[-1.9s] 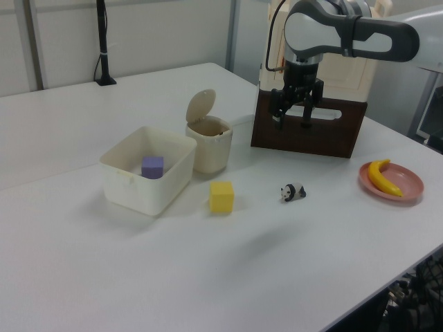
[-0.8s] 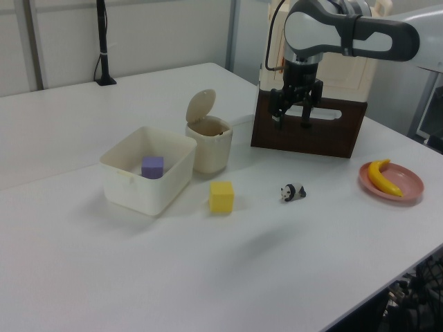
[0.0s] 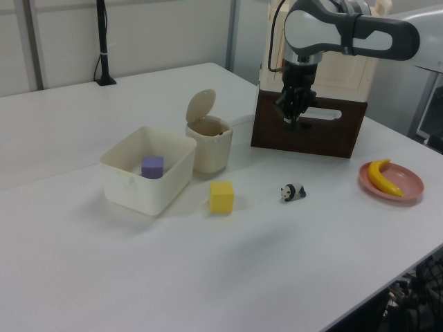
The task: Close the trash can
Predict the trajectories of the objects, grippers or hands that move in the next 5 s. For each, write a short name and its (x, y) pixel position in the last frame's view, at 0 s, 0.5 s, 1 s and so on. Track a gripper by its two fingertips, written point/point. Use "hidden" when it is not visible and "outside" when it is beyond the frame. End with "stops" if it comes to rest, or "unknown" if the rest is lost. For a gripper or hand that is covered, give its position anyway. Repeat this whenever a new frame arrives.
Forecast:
gripper: (290, 130)/(290, 130) (290, 131)/(290, 131) (276, 121)/(276, 121) (235, 94)/(234, 94) (210, 77)/(210, 77) (200, 78)/(200, 78) (201, 84)/(200, 84) (212, 87)/(212, 87) (209, 84)/(209, 84) (206, 98)/(205, 98) (210, 80)/(209, 80)

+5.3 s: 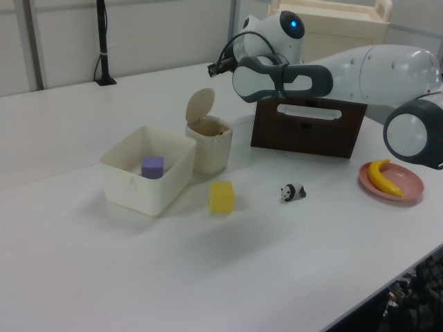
gripper: (211, 75)/(211, 75) (202, 91)/(202, 91) (210, 68)/(210, 68) (199, 81)/(198, 81) (197, 83)/(197, 83) (205, 95)/(205, 95) (223, 109)/(223, 109) (225, 124)/(225, 124) (223, 124)/(223, 125) (233, 112)/(233, 112) (265, 109)/(265, 109)

